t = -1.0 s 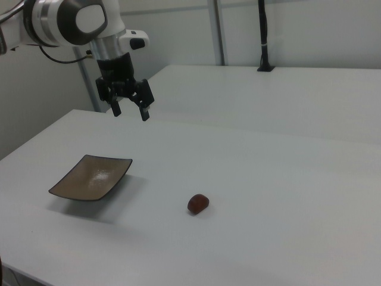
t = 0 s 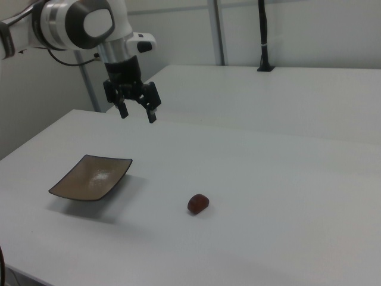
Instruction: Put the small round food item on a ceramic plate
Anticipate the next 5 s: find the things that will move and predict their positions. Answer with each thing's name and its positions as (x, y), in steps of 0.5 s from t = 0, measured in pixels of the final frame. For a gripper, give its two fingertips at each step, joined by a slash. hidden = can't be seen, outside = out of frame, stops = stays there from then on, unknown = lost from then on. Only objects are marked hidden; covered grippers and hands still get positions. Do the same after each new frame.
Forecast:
small round reddish-brown food item: (198, 204) (198, 204) (198, 204) (198, 204) (198, 204) (198, 204) (198, 204) (197, 204) (195, 198) (191, 178) (174, 152)
gripper: (152, 121)/(127, 117) (167, 130)/(142, 125) (187, 144)/(163, 138) (196, 166)/(172, 159) (201, 184)/(178, 176) (206, 197)/(184, 189) (208, 202)/(188, 195) (205, 207)/(192, 201) (201, 206)/(198, 205) (199, 195)/(196, 194) (183, 151)/(180, 150)

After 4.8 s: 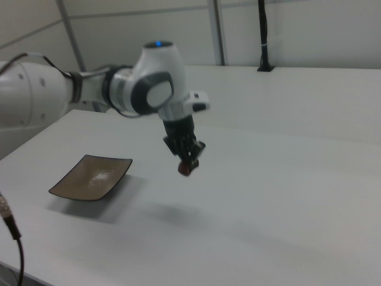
small round reddish-brown food item: (188, 166) (156, 136) (114, 133) (97, 143) (95, 159) (93, 176) (93, 177) stops
gripper: (193, 171)/(190, 170) (160, 137)/(157, 136) (115, 132)/(112, 131) (93, 148)/(90, 148) (93, 166)/(91, 165) (96, 178)/(93, 177) (97, 182)/(91, 180) (104, 181)/(84, 175) (106, 158)/(87, 152) (116, 132)/(96, 124) (143, 131)/(117, 125)

